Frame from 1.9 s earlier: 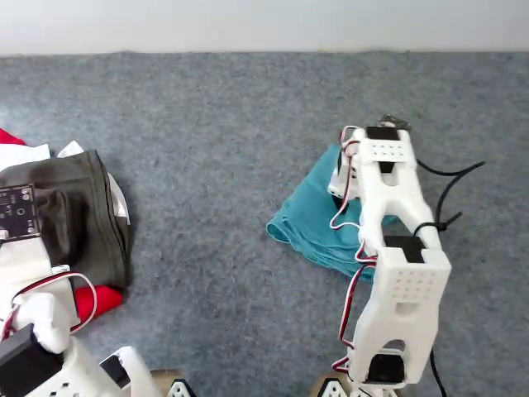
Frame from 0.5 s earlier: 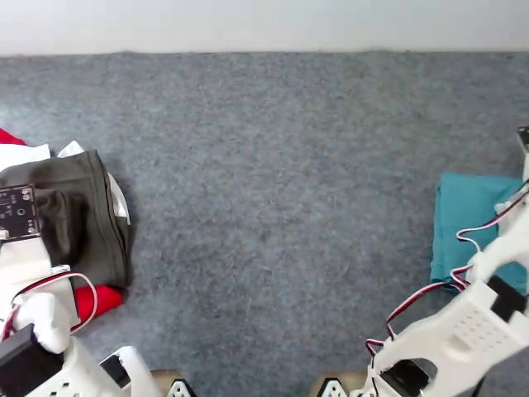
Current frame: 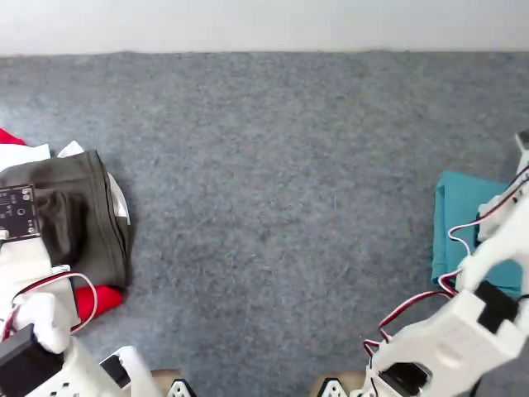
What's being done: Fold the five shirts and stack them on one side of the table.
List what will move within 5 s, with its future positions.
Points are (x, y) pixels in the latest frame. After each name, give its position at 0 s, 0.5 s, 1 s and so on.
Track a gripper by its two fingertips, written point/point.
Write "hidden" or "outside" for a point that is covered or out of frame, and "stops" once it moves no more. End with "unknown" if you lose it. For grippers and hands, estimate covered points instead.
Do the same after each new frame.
dark brown printed T-shirt: (54, 227) (54, 227) (54, 227) (54, 227) (54, 227) (54, 227) (55, 227) (75, 215) (107, 195) (216, 204) (269, 208)
left gripper: (51, 269)/(61, 266) (51, 269)/(61, 266) (56, 265)/(66, 265) (68, 256)/(98, 265) (81, 232)/(116, 248) (83, 198)/(117, 212) (73, 207)/(89, 211) (93, 183)/(101, 183) (131, 137)/(141, 137) (292, 154)/(299, 158) (338, 143)/(356, 155)
right gripper: (479, 238)/(503, 246) (427, 255)/(448, 263) (444, 243)/(468, 246) (424, 280)/(450, 281) (425, 278)/(451, 281) (430, 273)/(455, 276) (430, 273)/(455, 276) (430, 273)/(455, 276) (430, 273)/(455, 276) (430, 273)/(455, 276) (413, 266)/(439, 266)

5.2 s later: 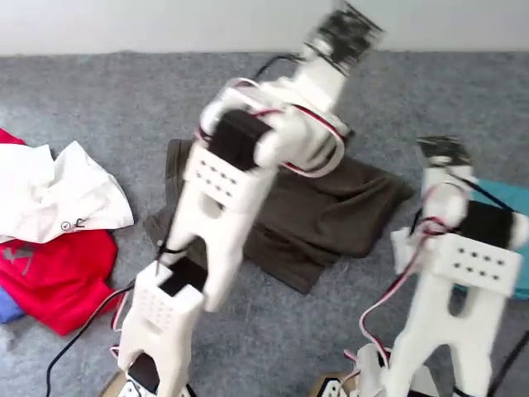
dark brown printed T-shirt: (273, 208) (272, 207) (272, 206) (271, 206) (272, 205) (274, 205) (276, 206) (277, 207) (277, 207) (274, 198) (268, 176)
left gripper: (321, 128)/(347, 145) (249, 139)/(277, 152) (177, 150)/(207, 158) (118, 159)/(148, 164) (108, 161)/(138, 165) (109, 172)/(138, 179) (133, 196)/(159, 212) (150, 210)/(173, 230) (150, 217)/(165, 231) (147, 208)/(152, 214) (126, 153)/(131, 159)
right gripper: (402, 261)/(428, 260) (360, 274)/(383, 267) (318, 287)/(338, 273) (287, 294)/(303, 277) (298, 277)/(308, 268) (327, 265)/(333, 260) (363, 265)/(368, 259) (366, 267)/(372, 261) (366, 267)/(372, 261) (373, 249)/(379, 243) (389, 203)/(395, 197)

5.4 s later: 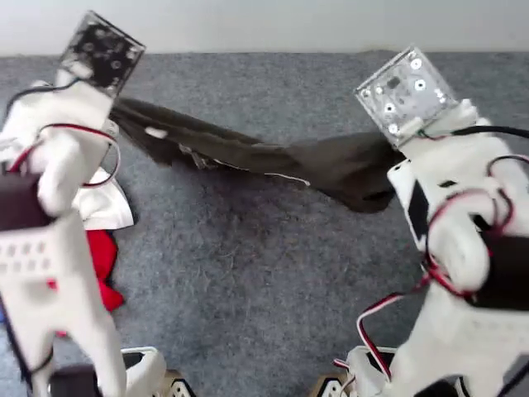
dark brown printed T-shirt: (263, 159) (260, 161) (278, 229) (287, 250) (289, 238) (291, 218) (291, 212) (292, 239) (294, 249) (295, 254) (296, 255)
left gripper: (109, 109)/(114, 116) (3, 40)/(12, 46) (1, 112)/(3, 120) (41, 131)/(43, 137) (108, 115)/(114, 116) (151, 94)/(159, 92) (159, 108)/(166, 109) (169, 176)/(173, 181) (166, 226)/(170, 232) (154, 247)/(159, 253) (148, 240)/(153, 246)
right gripper: (402, 167)/(408, 160) (499, 40)/(511, 33) (520, 144)/(524, 139) (506, 159)/(509, 155) (468, 115)/(475, 110) (441, 72)/(451, 69) (423, 94)/(430, 90) (395, 196)/(402, 190) (381, 270)/(386, 264) (378, 307)/(384, 302) (387, 324)/(393, 318)

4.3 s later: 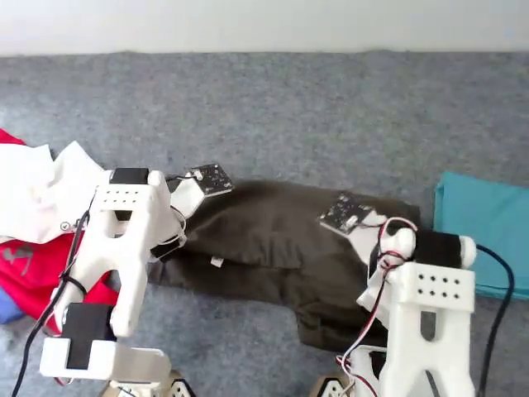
left gripper: (160, 252)/(164, 258) (146, 240)/(151, 246) (147, 241)/(153, 248) (138, 238)/(146, 251) (136, 202)/(151, 221) (191, 187)/(211, 207) (219, 183)/(243, 203) (175, 168)/(202, 183) (137, 156)/(165, 165) (127, 157)/(155, 165) (124, 157)/(152, 165)
right gripper: (373, 299)/(379, 294) (385, 319)/(391, 313) (389, 329)/(396, 322) (388, 331)/(402, 320) (395, 326)/(414, 314) (418, 325)/(441, 318) (420, 304)/(444, 300) (398, 251)/(423, 247) (373, 210)/(398, 209) (364, 210)/(389, 210) (375, 210)/(398, 210)

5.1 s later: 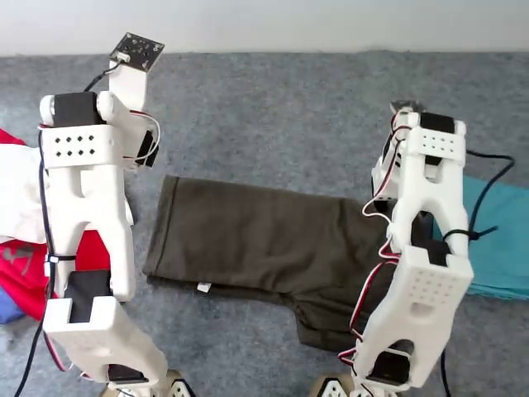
dark brown printed T-shirt: (294, 255) (295, 253) (302, 234) (304, 226) stops
left gripper: (124, 157)/(152, 165) (124, 157)/(152, 165) (129, 156)/(157, 166) (162, 158)/(189, 170) (231, 180)/(252, 195) (313, 224)/(324, 247) (356, 257)/(360, 282) (359, 267)/(362, 290) (358, 269)/(361, 288) (368, 277)/(370, 287) (375, 279)/(379, 291)
right gripper: (378, 210)/(401, 210) (379, 210)/(389, 210) (383, 177)/(395, 176) (406, 161)/(427, 159) (453, 204)/(474, 205) (498, 314)/(513, 324) (520, 363)/(527, 378) (521, 364)/(527, 379) (521, 364)/(527, 379) (521, 364)/(527, 379) (511, 358)/(523, 371)

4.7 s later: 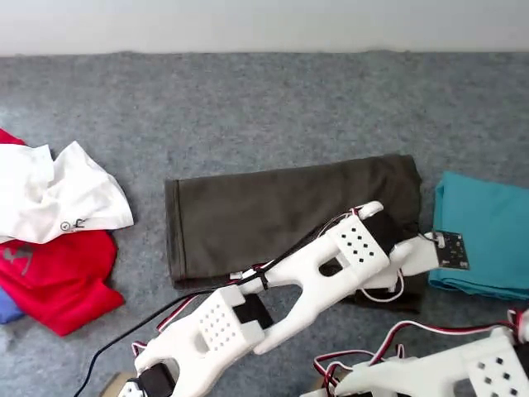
dark brown printed T-shirt: (303, 226) (303, 226) (303, 227) (303, 227) (303, 227) (303, 227) (299, 223) (295, 219) stops
left gripper: (372, 280)/(374, 287) (377, 279)/(382, 293) (383, 279)/(390, 299) (385, 284)/(393, 306) (384, 292)/(392, 313) (388, 296)/(391, 303) (381, 268)/(383, 274) (356, 228)/(360, 234) (340, 208)/(346, 214) (331, 203)/(342, 214) (323, 199)/(339, 214)
right gripper: (521, 364)/(527, 379) (505, 354)/(519, 365) (490, 345)/(510, 351) (480, 340)/(503, 344) stops

